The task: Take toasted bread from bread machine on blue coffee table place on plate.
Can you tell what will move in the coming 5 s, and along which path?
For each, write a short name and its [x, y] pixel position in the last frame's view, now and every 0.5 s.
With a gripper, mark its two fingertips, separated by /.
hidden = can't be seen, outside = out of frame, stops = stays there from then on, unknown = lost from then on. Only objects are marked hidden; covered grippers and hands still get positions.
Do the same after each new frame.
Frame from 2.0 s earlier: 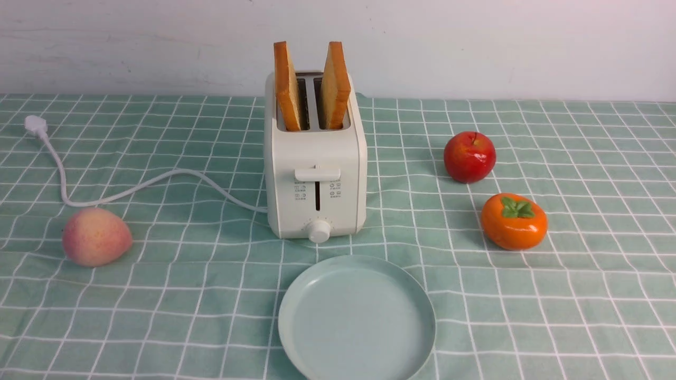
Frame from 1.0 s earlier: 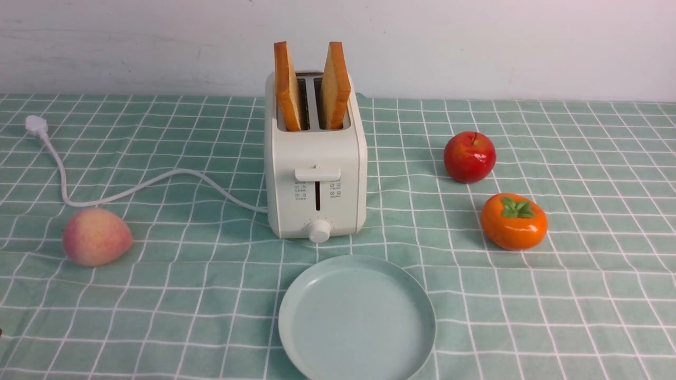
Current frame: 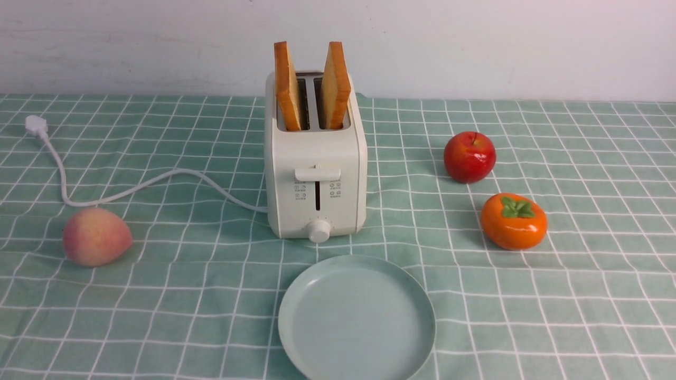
toasted bread slice: [336, 92] [336, 92] [336, 92] [336, 92] [394, 13] [350, 213] [344, 306] [357, 321] stops
toasted bread slice: [286, 92] [286, 92] [286, 92] [286, 92] [286, 92] [286, 92] [286, 92] [286, 92] [284, 91] [279, 89] [177, 129]
robot's left gripper: outside [107, 271]/[135, 264] [129, 267]/[155, 261] [130, 266]/[156, 260] [129, 266]/[155, 260] [128, 268]/[155, 262] [130, 256]/[156, 250] [188, 84]/[221, 67] [254, 78]/[298, 70] [264, 64]/[271, 62] [160, 100]/[171, 99]
robot's right gripper: outside [529, 115]/[549, 122] [324, 55]/[358, 55] [330, 90]/[347, 91] outside [405, 217]/[410, 218] [370, 262]/[391, 269] [456, 171]/[485, 168] [531, 264]/[555, 251] [542, 272]/[566, 257] [548, 269]/[571, 255]

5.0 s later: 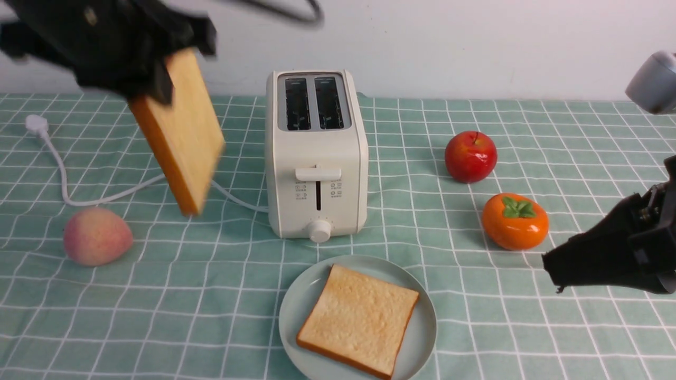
toasted bread slice: [177, 129] [382, 303] [369, 317] stops
robot's left gripper: [160, 100]/[171, 99] [361, 286]/[369, 284] [235, 251]/[295, 256] [212, 296]/[219, 297] outside outside outside outside outside outside outside
robot's right gripper: [548, 269]/[571, 255] [547, 264]/[569, 250] [552, 255]/[576, 243] [599, 213]/[599, 213] outside outside outside outside outside outside outside

